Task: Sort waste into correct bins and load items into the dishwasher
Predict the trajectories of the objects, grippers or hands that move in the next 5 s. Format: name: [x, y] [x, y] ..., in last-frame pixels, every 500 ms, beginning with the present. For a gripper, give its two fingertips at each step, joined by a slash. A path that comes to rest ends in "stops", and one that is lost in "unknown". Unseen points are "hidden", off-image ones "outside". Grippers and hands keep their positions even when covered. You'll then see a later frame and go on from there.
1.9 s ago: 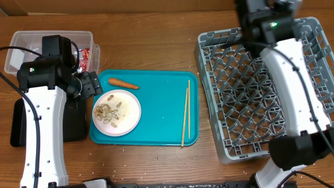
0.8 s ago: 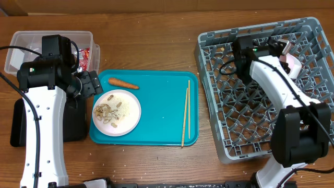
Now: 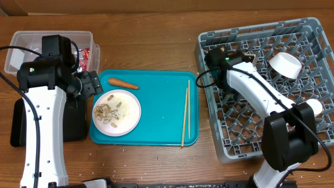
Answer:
wooden chopstick: [185, 117] [185, 117] [185, 117] [185, 117] [185, 117] [185, 117] [183, 116] [182, 111] [201, 93] [222, 91] [222, 98]
robot's right gripper: [239, 86]/[264, 90] [231, 66]/[260, 76] [184, 90]/[210, 92] [172, 117]/[193, 119] [173, 126]/[190, 128] [173, 131]/[189, 133] [176, 132]/[184, 133] [181, 133]/[182, 133] [208, 100]/[208, 100] [226, 109]/[226, 109] [220, 111]/[230, 111]

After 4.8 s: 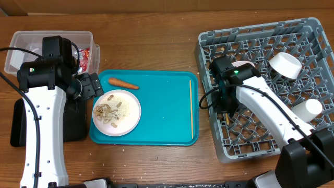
wooden chopstick: [191, 109] [191, 109] [191, 109] [191, 109] [190, 110] [190, 103] [195, 88] [205, 92] [215, 96] [221, 98] [221, 98]
robot's left gripper: [71, 102]/[98, 91] [71, 102]/[98, 91] [71, 102]/[98, 91] [71, 103]/[98, 92] [71, 103]/[98, 92] [71, 103]/[98, 92] [71, 103]/[98, 92] [71, 103]/[98, 92] [71, 103]/[98, 92] [71, 102]/[99, 91] [82, 90]/[108, 79]
robot's right gripper: [222, 110]/[228, 109] [212, 92]/[222, 92] [182, 95]/[194, 94] [182, 108]/[193, 107] [184, 111]/[195, 110] [190, 114]/[190, 114] [208, 80]/[209, 80] [222, 93]/[223, 93] [216, 101]/[224, 100] [204, 68]/[221, 66] [188, 90]/[204, 87]

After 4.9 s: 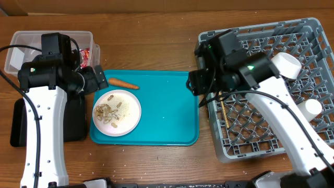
orange carrot: [123, 84] [123, 84] [123, 84] [123, 84] [123, 83] [121, 77] [111, 71] [83, 86] [61, 106] [59, 117] [56, 121]
robot's left gripper: [78, 93]/[105, 81] [99, 77]/[123, 67] [106, 78]/[128, 69] [111, 89]/[132, 79] [118, 87]/[126, 82] [119, 80]/[123, 78] [110, 66]/[114, 64] [75, 81]/[80, 78] [56, 110]/[60, 106] [47, 127]/[55, 114] [70, 112]/[83, 98]
robot's right gripper: [188, 87]/[203, 83] [190, 93]/[206, 91] [190, 94]/[206, 91] [190, 94]/[207, 92] [190, 95]/[207, 92] [190, 95]/[207, 93] [192, 97]/[209, 94] [192, 97]/[209, 94] [192, 97]/[209, 94] [192, 97]/[209, 95] [200, 97]/[219, 96]

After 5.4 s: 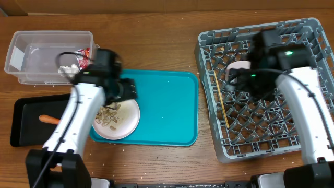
pale pink plate: [115, 116] [115, 116] [115, 116] [115, 116] [111, 117] [102, 114] [93, 110] [83, 106] [75, 110] [71, 109] [68, 107]
rice and peanut shell scraps: [109, 114] [109, 114] [109, 114] [108, 115] [104, 117] [96, 114] [86, 111] [77, 108] [70, 115] [69, 122] [68, 123]
robot's left gripper: [120, 98]/[137, 94] [136, 114]/[151, 113] [136, 118]/[146, 118] [137, 119]/[138, 119] [134, 121]/[134, 121] [133, 109]/[133, 109] [125, 101]/[125, 101] [107, 98]/[107, 98] [97, 99]/[97, 99] [86, 98]/[86, 98] [76, 94]/[76, 94]
robot's right gripper: [229, 88]/[256, 96] [248, 89]/[276, 99] [248, 89]/[276, 99] [248, 88]/[276, 99] [248, 88]/[276, 99] [248, 89]/[276, 99] stops

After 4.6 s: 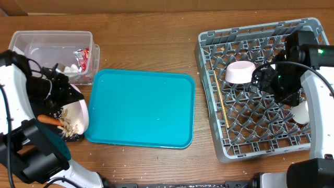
pale pink plate: [70, 109] [68, 106] [65, 103] [64, 100] [65, 100] [127, 79] [151, 93] [160, 100] stops
robot's left gripper: [83, 97]/[83, 97] [74, 94]/[74, 94] [66, 92]/[66, 92] [64, 90]/[64, 90] [66, 90]/[66, 90] [132, 79]/[132, 79] [178, 102]/[178, 102] [150, 91]/[176, 97] [74, 72]/[106, 63] [33, 85]/[64, 66] [39, 91]/[68, 72]
robot's right gripper: [248, 91]/[276, 101] [248, 91]/[276, 101] [248, 91]/[276, 101] [248, 91]/[276, 101] [248, 92]/[276, 101] [248, 92]/[276, 102] [248, 93]/[276, 102] [247, 91]/[274, 101] [233, 71]/[260, 78] [172, 79]/[198, 75] [169, 99]/[190, 97]

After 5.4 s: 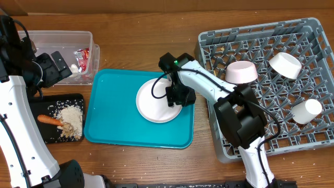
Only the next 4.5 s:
pale pink plate: [160, 100] [163, 102] [215, 49] [289, 27] [286, 46] [273, 50] [271, 51] [271, 51] hidden hidden
robot's left gripper: [38, 91]/[68, 72] [38, 91]/[68, 72] [39, 91]/[68, 72] [39, 91]/[68, 72] [39, 91]/[68, 72] [39, 91]/[68, 72] [39, 91]/[68, 72] [44, 87]/[73, 69] [87, 84]/[116, 78] [91, 110]/[119, 105]
robot's right gripper: [174, 107]/[185, 105] [183, 104]/[183, 104] [245, 47]/[245, 47] [317, 50]/[317, 50] [301, 72]/[301, 72] [276, 73]/[283, 76] [260, 64]/[288, 79] [216, 68]/[244, 69] [216, 65]/[242, 67] [229, 86]/[257, 90]

